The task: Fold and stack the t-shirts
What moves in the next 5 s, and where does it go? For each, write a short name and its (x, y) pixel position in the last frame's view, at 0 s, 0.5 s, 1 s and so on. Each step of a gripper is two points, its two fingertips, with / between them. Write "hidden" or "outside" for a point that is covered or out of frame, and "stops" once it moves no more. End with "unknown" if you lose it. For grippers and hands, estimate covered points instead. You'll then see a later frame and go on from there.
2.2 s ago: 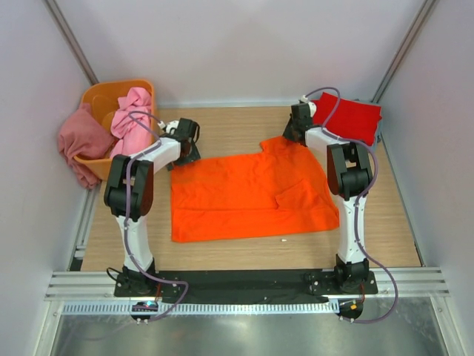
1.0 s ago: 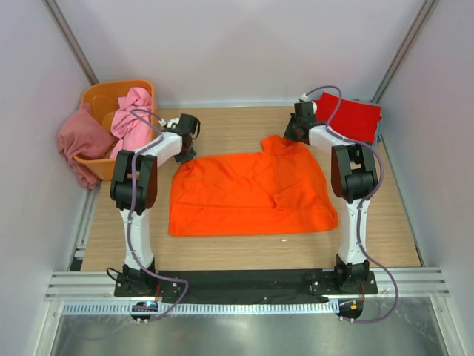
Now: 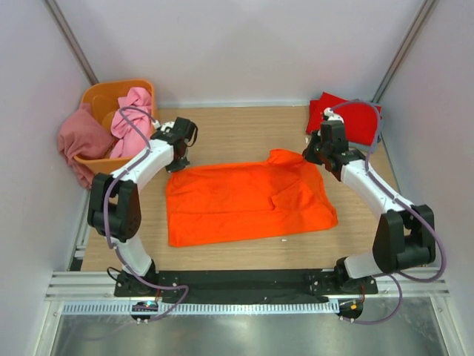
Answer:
orange t-shirt: (251, 200) (252, 208) (250, 211) (250, 211) (248, 205) (251, 202) (257, 198) (260, 197) (260, 197) (260, 196) (260, 193)
robot's left gripper: (174, 170)/(174, 170) (176, 189)/(176, 189) (172, 195)/(172, 195) (173, 177)/(173, 177) (168, 172)/(168, 172) (156, 167)/(179, 164) (171, 159)/(191, 157) (181, 155)/(197, 151) (184, 161)/(194, 158) (189, 159)/(189, 159) (186, 157)/(187, 157)
robot's right gripper: (305, 154)/(306, 154) (313, 169)/(313, 169) (317, 194)/(317, 194) (315, 186)/(316, 186) (308, 160)/(308, 160) (305, 145)/(305, 146) (318, 146)/(318, 146) (319, 150)/(319, 151) (319, 151)/(319, 151) (318, 151)/(318, 151) (319, 141)/(319, 141)

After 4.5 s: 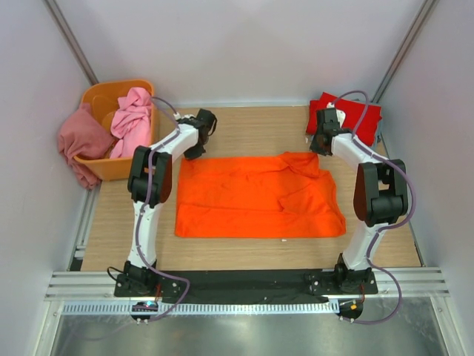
orange t-shirt: (260, 196) (260, 193) (260, 196) (260, 202) (261, 207) (261, 208) (261, 208) (261, 207) (260, 199) (258, 191) (264, 197)
robot's left gripper: (188, 159)/(189, 159) (186, 157)/(186, 157) (182, 161)/(182, 161) (184, 174)/(184, 174) (184, 185)/(184, 185) (183, 197)/(184, 197) (168, 187)/(192, 184) (179, 197)/(199, 195) (182, 204)/(199, 199) (237, 247)/(258, 247) (244, 228)/(273, 229)
robot's right gripper: (317, 151)/(318, 151) (319, 140)/(320, 140) (324, 149)/(324, 149) (331, 168)/(331, 168) (333, 181)/(333, 181) (333, 189)/(337, 191) (327, 181)/(351, 194) (316, 191)/(327, 197) (305, 172)/(314, 177) (239, 127)/(253, 130) (246, 116)/(262, 118)

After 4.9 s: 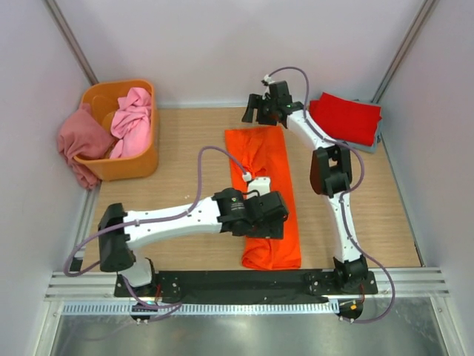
orange t-shirt: (264, 197) (264, 197) (262, 189) (253, 173) (255, 174) (255, 174) (255, 174) (258, 178) stops
robot's left gripper: (249, 232)/(278, 233) (196, 211)/(224, 212) (152, 213)/(181, 210) (151, 211)/(180, 210) stops
robot's right gripper: (242, 120)/(258, 122) (248, 149)/(258, 150) (240, 162)/(249, 163) (233, 150)/(244, 150) (239, 142)/(246, 142) (234, 138)/(242, 137) (240, 142)/(241, 142) (259, 148)/(259, 148) (256, 141)/(271, 143) (244, 128)/(256, 129) (251, 140)/(254, 140)

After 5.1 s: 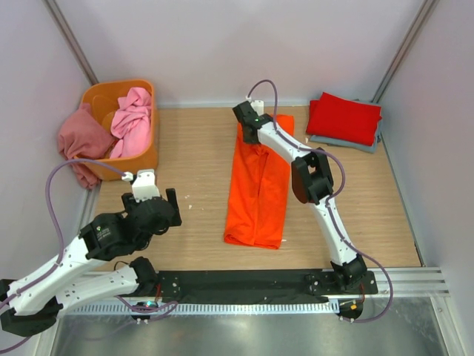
robot's left gripper: (150, 210)/(178, 207) (150, 210)/(178, 207) (150, 210)/(178, 207) (191, 208)/(213, 208) (232, 211)/(247, 211) (219, 216)/(235, 216) (205, 221)/(225, 220) (217, 230)/(235, 227) (225, 238)/(239, 234) (225, 240)/(241, 236) (234, 238)/(241, 236)
robot's right gripper: (253, 141)/(254, 141) (269, 144)/(269, 144) (277, 154)/(287, 156) (274, 180)/(287, 183) (266, 194)/(278, 197) (272, 193)/(283, 197) (270, 199)/(283, 203) (284, 215)/(298, 218) (280, 232)/(294, 236) (275, 231)/(289, 236) (273, 238)/(282, 242)

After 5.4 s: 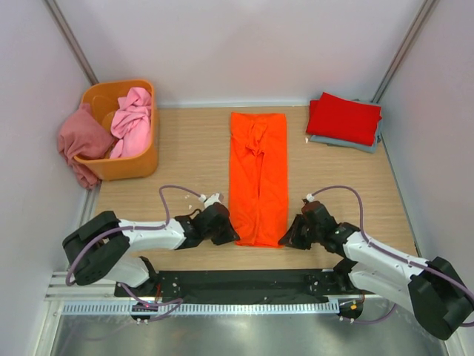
orange t-shirt: (258, 180) (256, 183) (256, 169) (256, 163) (258, 162) stops
robot's left gripper: (237, 238)/(237, 238) (223, 241)/(223, 241) (225, 210)/(225, 210) (228, 181)/(229, 181) (233, 174)/(233, 174) (227, 168)/(238, 169) (212, 146)/(232, 145) (216, 169)/(231, 169) (227, 165)/(240, 165) (218, 158)/(235, 158) (201, 167)/(223, 164)
robot's right gripper: (280, 243)/(281, 243) (284, 237)/(284, 237) (280, 208)/(280, 208) (281, 182)/(282, 182) (284, 176)/(285, 176) (278, 169)/(285, 171) (283, 147)/(297, 152) (265, 175)/(269, 176) (273, 167)/(276, 168) (273, 159)/(284, 162) (280, 173)/(294, 176)

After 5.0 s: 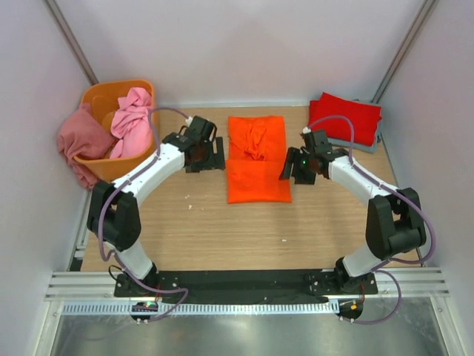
orange t-shirt: (258, 159) (258, 159) (258, 159) (257, 158) (256, 160) (253, 170) (250, 178) (247, 179) (248, 179) (248, 176) (244, 164)
robot's left gripper: (201, 171)/(223, 168) (214, 202)/(230, 197) (216, 201)/(231, 195) (225, 200)/(236, 196) (232, 198)/(232, 198) (229, 204)/(229, 204) (222, 213)/(223, 213) (214, 183)/(215, 183) (218, 169)/(218, 169) (217, 166)/(217, 166) (203, 150)/(217, 142)
robot's right gripper: (280, 178)/(295, 182) (282, 194)/(295, 198) (284, 199)/(292, 202) (283, 199)/(290, 201) (285, 200)/(286, 200) (286, 204)/(286, 204) (286, 213)/(286, 213) (284, 178)/(284, 178) (282, 165)/(283, 165) (277, 157)/(278, 157) (261, 136)/(277, 140)

